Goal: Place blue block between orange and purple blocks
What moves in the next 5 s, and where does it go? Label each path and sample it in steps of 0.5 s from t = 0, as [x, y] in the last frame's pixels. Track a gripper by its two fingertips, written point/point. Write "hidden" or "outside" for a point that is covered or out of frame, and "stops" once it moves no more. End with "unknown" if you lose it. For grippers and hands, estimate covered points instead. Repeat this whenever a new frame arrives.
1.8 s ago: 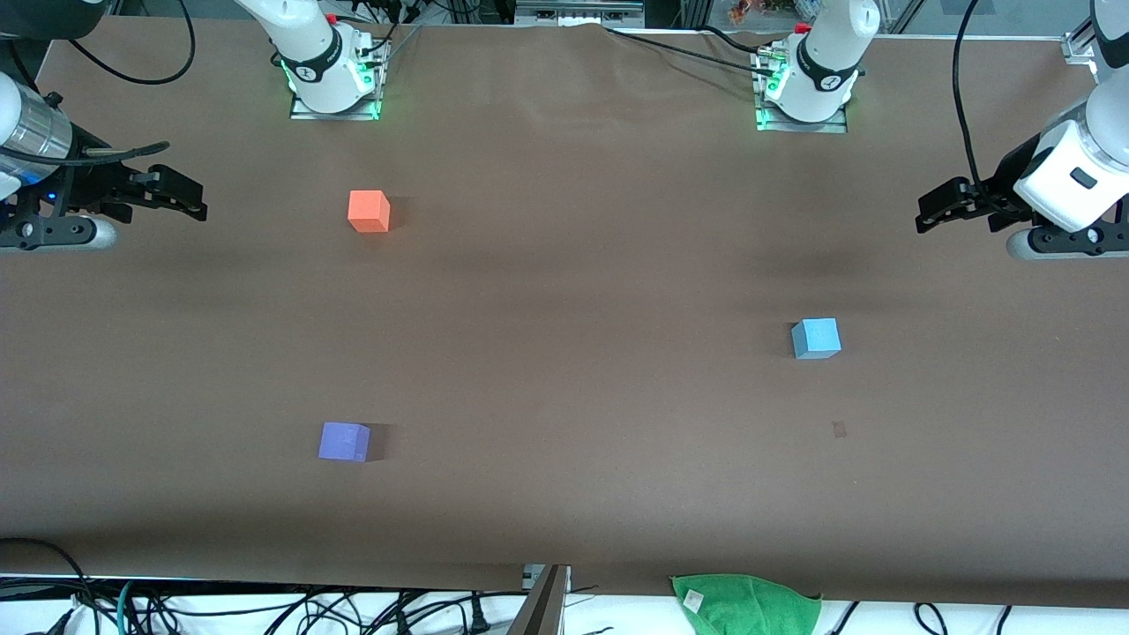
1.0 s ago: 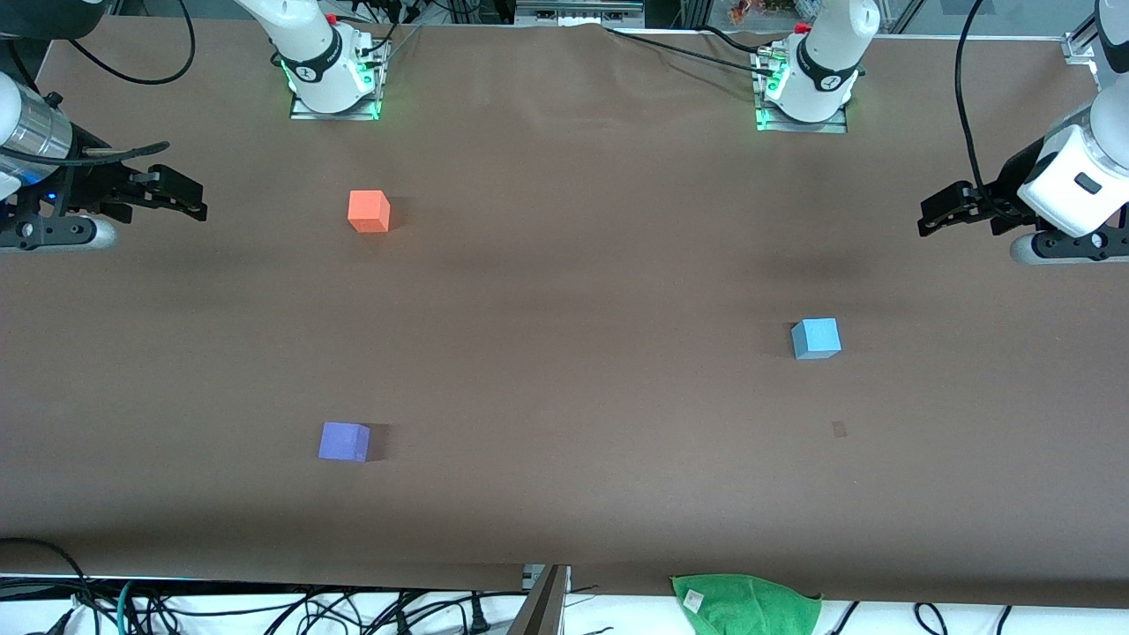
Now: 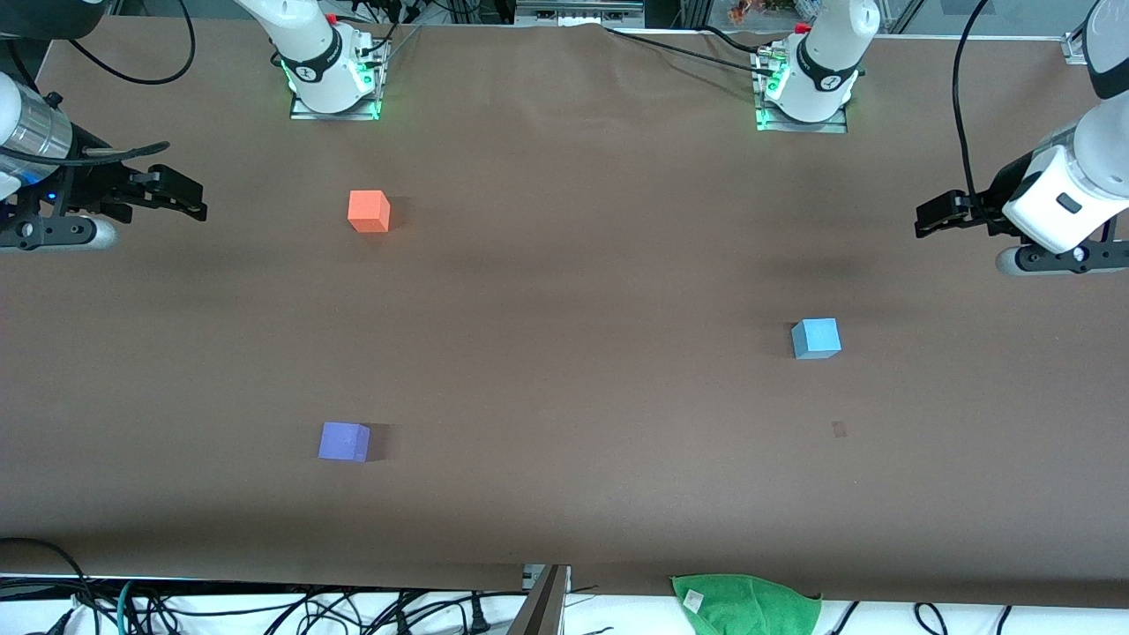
robot's left gripper: [919, 230]/[985, 227] [927, 246]/[994, 242] [922, 250]/[989, 246] [858, 331]/[914, 330] [802, 350]/[851, 353] [797, 335]/[844, 340] [801, 343]/[830, 346] [815, 340]/[848, 344] [665, 303]/[699, 310] [555, 297]/[584, 299] [547, 305]/[593, 306]

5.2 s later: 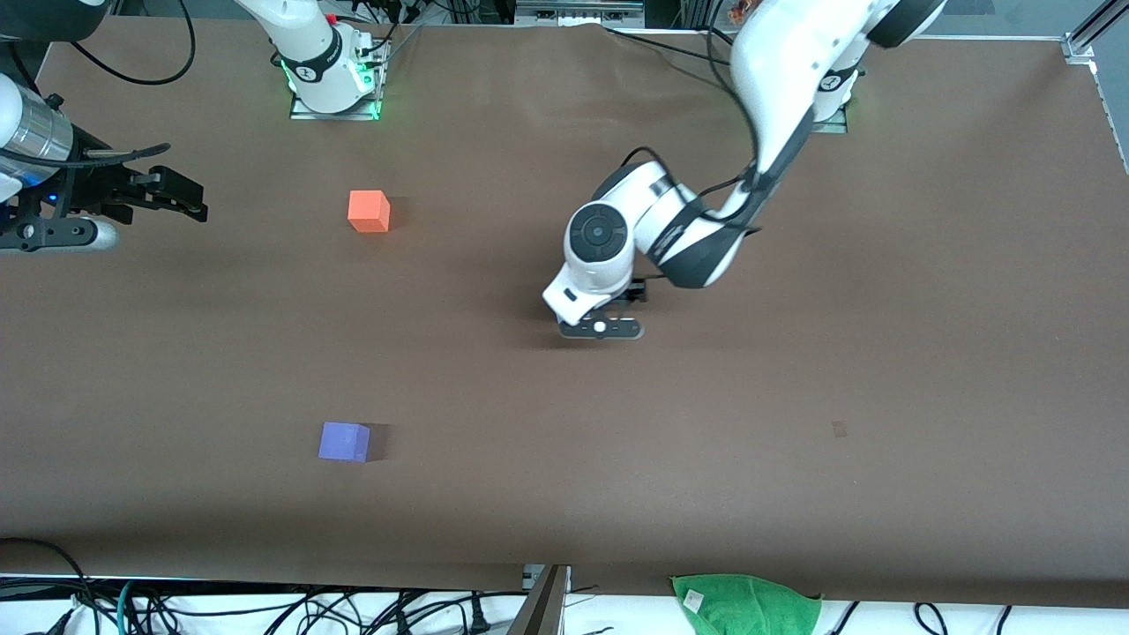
light blue block: hidden [570, 300] [570, 300] [570, 300] [570, 300] [570, 300] [570, 300] hidden hidden hidden [342, 312]
robot's left gripper: [580, 298]/[628, 298] [757, 321]/[815, 304] [866, 275]/[934, 273] [934, 240]/[1003, 240] [918, 210]/[991, 212] stops
robot's right gripper: [134, 218]/[202, 215] [148, 222]/[216, 218] [251, 245]/[314, 231] [401, 282]/[454, 260] [548, 283]/[596, 271] [550, 297]/[596, 283] [551, 309]/[595, 294] [553, 312]/[593, 299] [530, 330]/[559, 322] [406, 339]/[437, 334] [315, 321]/[344, 320]

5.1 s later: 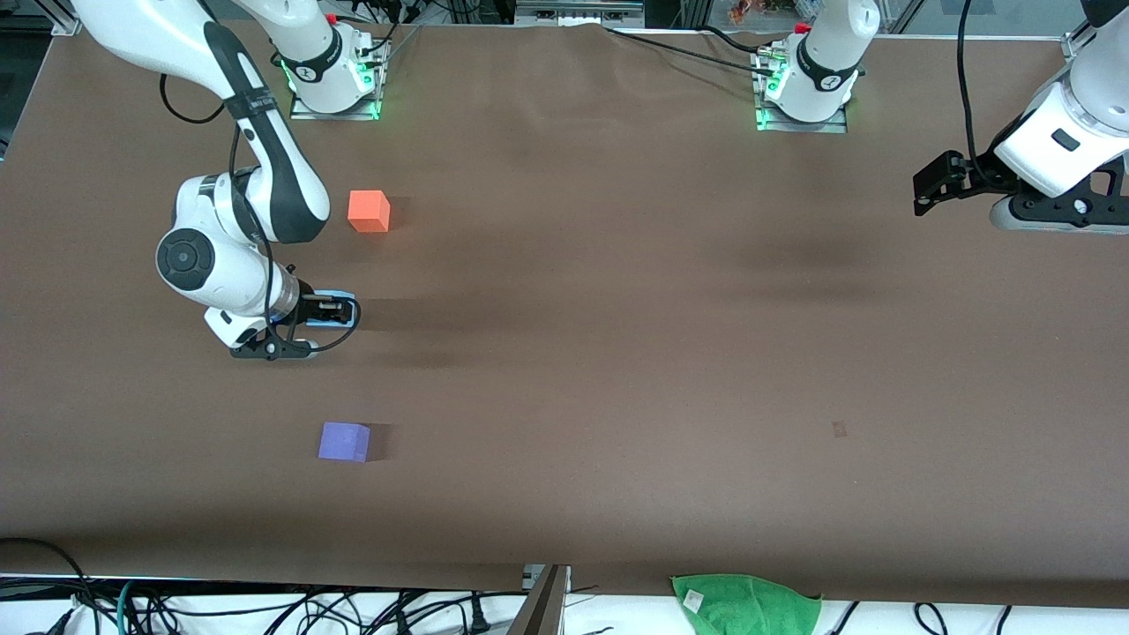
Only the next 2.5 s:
light blue block: [333, 309] [352, 307] [358, 311] stops
robot's right gripper: [315, 319]/[343, 319] [336, 314]/[362, 315] [342, 317]/[367, 318] [328, 321]/[371, 321] [300, 319]/[348, 318] [252, 238]/[308, 234]

